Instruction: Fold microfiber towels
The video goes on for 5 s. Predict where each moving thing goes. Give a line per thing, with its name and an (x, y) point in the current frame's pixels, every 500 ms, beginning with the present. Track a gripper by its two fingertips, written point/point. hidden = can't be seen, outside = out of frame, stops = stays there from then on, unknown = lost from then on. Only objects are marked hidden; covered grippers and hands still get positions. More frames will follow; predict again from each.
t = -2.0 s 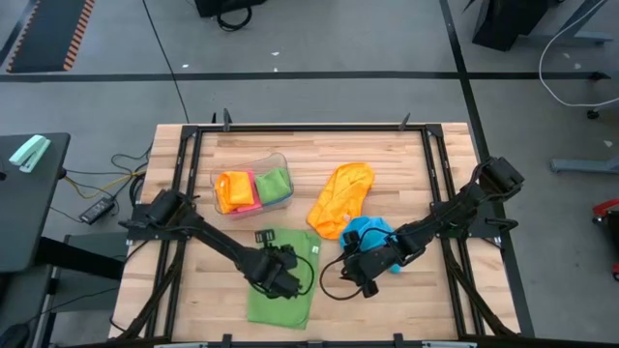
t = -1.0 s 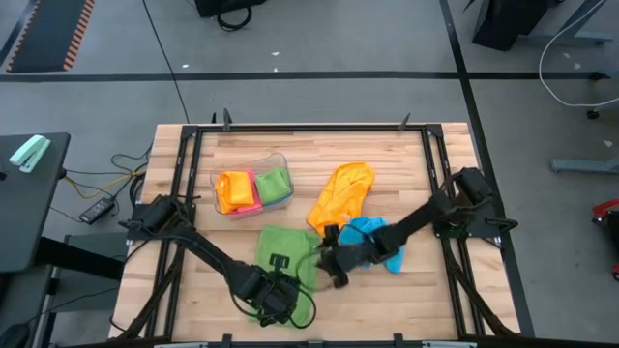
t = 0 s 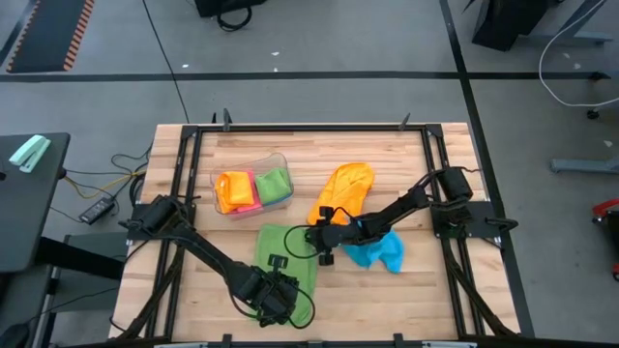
robot's left gripper: (285, 285)/(284, 290) (285, 285)/(284, 290) (285, 285)/(284, 290) (285, 285)/(284, 290) (284, 285)/(283, 289) (283, 258)/(283, 262) (281, 261)/(281, 264) (281, 261)/(281, 265) (281, 263)/(281, 267) (279, 281)/(278, 285) (280, 284)/(279, 288)
robot's right gripper: (306, 239)/(307, 230) (306, 232)/(306, 230) (308, 232)/(308, 231) (318, 233)/(318, 233) (323, 235)/(323, 235) (324, 238)/(324, 237) (328, 241)/(328, 240) (334, 242)/(334, 241) (333, 244)/(334, 240) (337, 251)/(337, 240) (320, 289)/(317, 278)

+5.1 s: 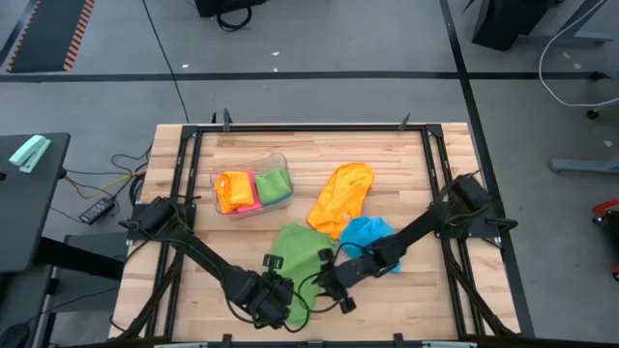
robot's left gripper: (280, 284)/(279, 287) (274, 283)/(274, 286) (274, 283)/(273, 286) (274, 283)/(273, 286) (274, 283)/(273, 286) (274, 282)/(274, 286) (273, 287)/(272, 292) (268, 298)/(266, 305) (269, 296)/(268, 302) (259, 299)/(258, 304) (272, 307)/(270, 317)
robot's right gripper: (316, 296)/(312, 284) (306, 320)/(300, 311) (307, 323)/(301, 314) (307, 319)/(305, 316) (307, 323)/(306, 320) (312, 325)/(310, 322) (313, 329)/(311, 326) (314, 328)/(307, 321) (316, 311)/(312, 303) (317, 306)/(312, 298) (317, 305)/(313, 296)

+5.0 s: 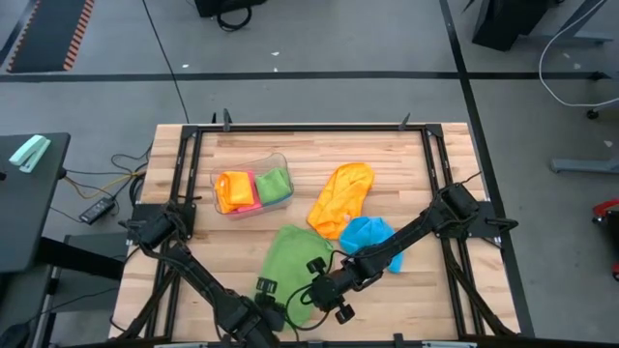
robot's left gripper: (272, 307)/(270, 317) (272, 307)/(267, 321) (266, 304)/(264, 308) (269, 312)/(268, 313) (263, 320)/(262, 320) (274, 299)/(274, 300) (279, 281)/(279, 282) (279, 276)/(278, 280) (284, 259)/(279, 272) (285, 262)/(279, 276) (287, 270)/(281, 289)
robot's right gripper: (317, 305)/(313, 296) (317, 304)/(312, 296) (315, 305)/(310, 297) (314, 304)/(309, 296) (318, 300)/(313, 291) (333, 290)/(329, 281) (344, 282)/(340, 272) stops

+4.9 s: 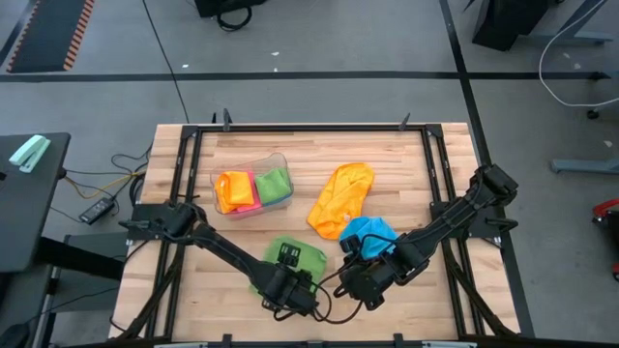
robot's left gripper: (289, 264)/(283, 282) (277, 268)/(272, 284) (275, 257)/(272, 268) (278, 259)/(274, 267) (282, 279)/(279, 286) (298, 273)/(298, 283) (307, 275)/(306, 284) (308, 289)/(306, 297) (306, 293)/(304, 301) (302, 297)/(299, 306) (292, 269)/(290, 277)
robot's right gripper: (344, 280)/(340, 271) (342, 281)/(338, 272) (341, 280)/(337, 271) (340, 281)/(337, 272) (332, 287)/(328, 278) (325, 278)/(322, 268) (325, 276)/(322, 266) (327, 276)/(325, 267) (327, 276)/(325, 267) (327, 276)/(324, 267) (323, 274)/(321, 264)

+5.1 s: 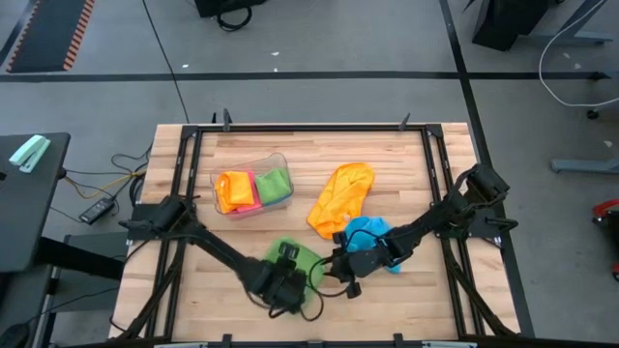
green microfiber towel: (287, 276) (287, 276) (287, 276) (287, 277) (286, 279) (289, 265) (290, 259) (291, 262) (290, 265) stops
robot's left gripper: (293, 265)/(291, 273) (303, 248)/(299, 259) (306, 240)/(302, 254) (301, 252)/(299, 260) (297, 261)/(297, 262) (304, 237)/(304, 237) (303, 235)/(303, 235) (293, 243)/(293, 243) (287, 260)/(287, 261) (285, 269)/(285, 270) (286, 272)/(286, 274)
robot's right gripper: (323, 273)/(321, 264) (347, 286)/(344, 277) (358, 289)/(355, 280) (359, 289)/(356, 279) (358, 287)/(355, 278) (357, 285)/(354, 276) (357, 285)/(354, 275) (355, 285)/(353, 275) (354, 284)/(352, 274) (354, 284)/(352, 274) (333, 283)/(331, 273)

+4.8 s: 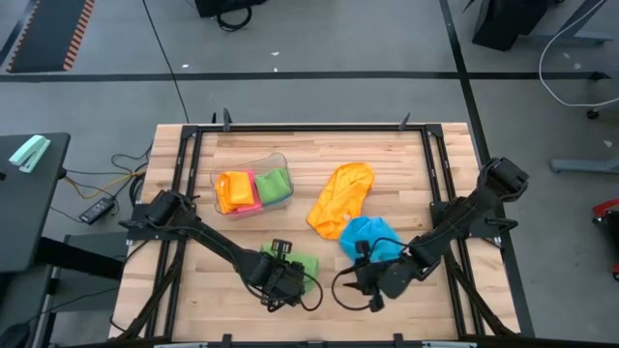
green microfiber towel: (288, 268) (288, 268) (287, 270) (287, 274) stops
robot's left gripper: (286, 272)/(286, 272) (285, 272)/(285, 273) (284, 271)/(284, 272) (285, 276)/(285, 276) (286, 287)/(286, 288) (290, 291)/(290, 292) (289, 294)/(289, 295) (288, 292)/(288, 293) (290, 283)/(289, 291) stops
robot's right gripper: (343, 284)/(341, 274) (321, 292)/(319, 283) (303, 301)/(301, 292) (306, 293)/(305, 284) (306, 292)/(305, 283) (306, 291)/(305, 282) (306, 291)/(305, 282) (307, 291)/(306, 282) (310, 294)/(308, 285) (326, 299)/(324, 290) (311, 283)/(309, 273)

